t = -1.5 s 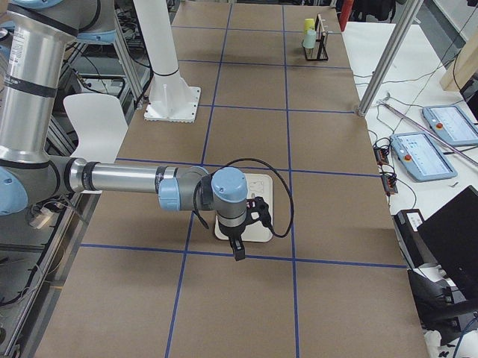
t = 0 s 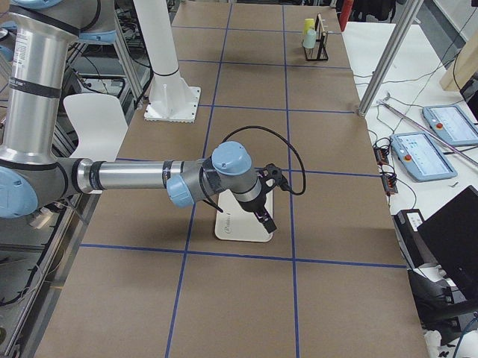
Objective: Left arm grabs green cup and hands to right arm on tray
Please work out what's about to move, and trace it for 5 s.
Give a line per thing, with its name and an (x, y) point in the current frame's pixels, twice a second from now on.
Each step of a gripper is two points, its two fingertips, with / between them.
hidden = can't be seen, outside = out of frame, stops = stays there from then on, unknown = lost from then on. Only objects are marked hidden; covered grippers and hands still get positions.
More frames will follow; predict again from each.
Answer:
pale green cup: (309, 39) (309, 39) (309, 39) (309, 39) (309, 39) (309, 39) (309, 39) (309, 39) (309, 39) (311, 36) (313, 29)
robot's left gripper: outside outside outside/(291, 4) (307, 12)/(303, 17) (311, 25)/(308, 32) (311, 32)/(308, 40) (311, 35)/(308, 44) (311, 36)/(308, 44) (311, 35)/(308, 43) (313, 34)/(310, 40) (315, 24)/(313, 30)
robot's right gripper: (255, 209)/(270, 229) (262, 205)/(276, 226) (274, 182)/(284, 205) (283, 161)/(290, 183) (284, 155)/(291, 177) stops

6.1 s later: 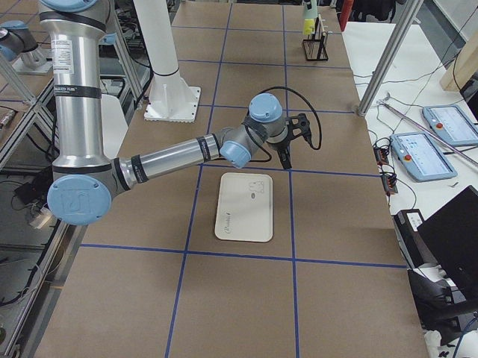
pale green cup: (310, 10) (300, 23) (281, 34) (263, 32) (253, 28) (251, 28) (250, 28) (248, 28) stops
robot's left gripper: (309, 11)/(309, 14) (299, 24)/(299, 25) (282, 35)/(282, 34) (262, 33)/(261, 28) (255, 29)/(254, 23) (254, 31)/(253, 24) (252, 30)/(251, 24) (250, 31)/(248, 25) (247, 30)/(246, 24) stops
robot's right gripper: (281, 135)/(286, 157) (273, 103)/(276, 126) (260, 77)/(264, 98) (244, 59)/(249, 77) (240, 40)/(246, 57) (239, 28)/(245, 44) (239, 24)/(245, 40) (239, 22)/(245, 39) (239, 22)/(246, 38) (242, 22)/(246, 32) (242, 22)/(246, 31)

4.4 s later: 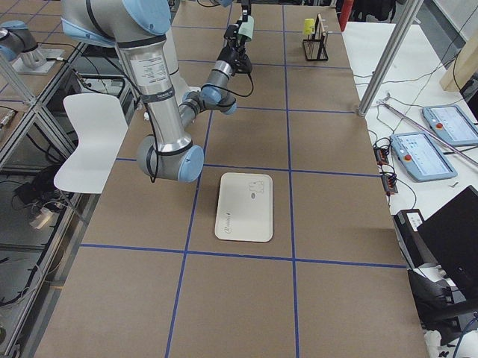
pale green cup: (245, 28) (244, 28) (244, 27) (247, 29) (253, 34) (259, 39) (271, 54) (284, 69) (285, 87) (278, 108) (264, 128)
robot's left gripper: (247, 30)/(245, 23) (246, 29)/(245, 22) (246, 29)/(244, 21) (247, 28)/(245, 17) (253, 24)/(250, 13) (261, 22)/(259, 11) (267, 29)/(267, 21) (279, 30)/(279, 29) (281, 24)/(279, 30) (283, 5)/(278, 14) outside
robot's right gripper: (241, 21)/(246, 34) (242, 22)/(246, 31) (243, 23)/(245, 30) (244, 25)/(245, 27) (247, 25)/(247, 26) (262, 38)/(262, 39) (281, 46)/(281, 47) (290, 62)/(290, 63) (288, 80)/(288, 81) (278, 103)/(278, 103) (264, 120)/(264, 120)

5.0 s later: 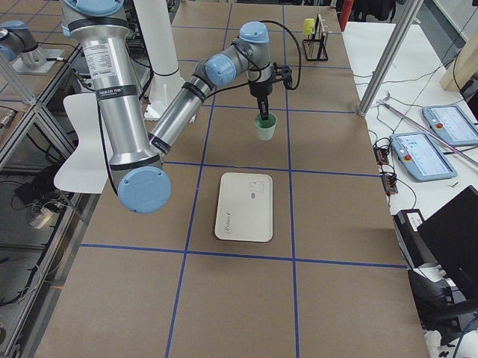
pale green cup: (265, 127) (252, 144) (251, 164) (250, 183) (251, 191) (252, 194) (253, 196) hidden hidden hidden hidden
robot's right gripper: (265, 119)/(265, 119) (251, 135)/(251, 136) (242, 156)/(242, 156) (249, 180)/(249, 181) (251, 191)/(251, 192) (252, 180)/(254, 188) (257, 164)/(262, 183) (266, 176)/(274, 197) (250, 203)/(257, 228) (243, 223)/(247, 249) (245, 231)/(249, 258)

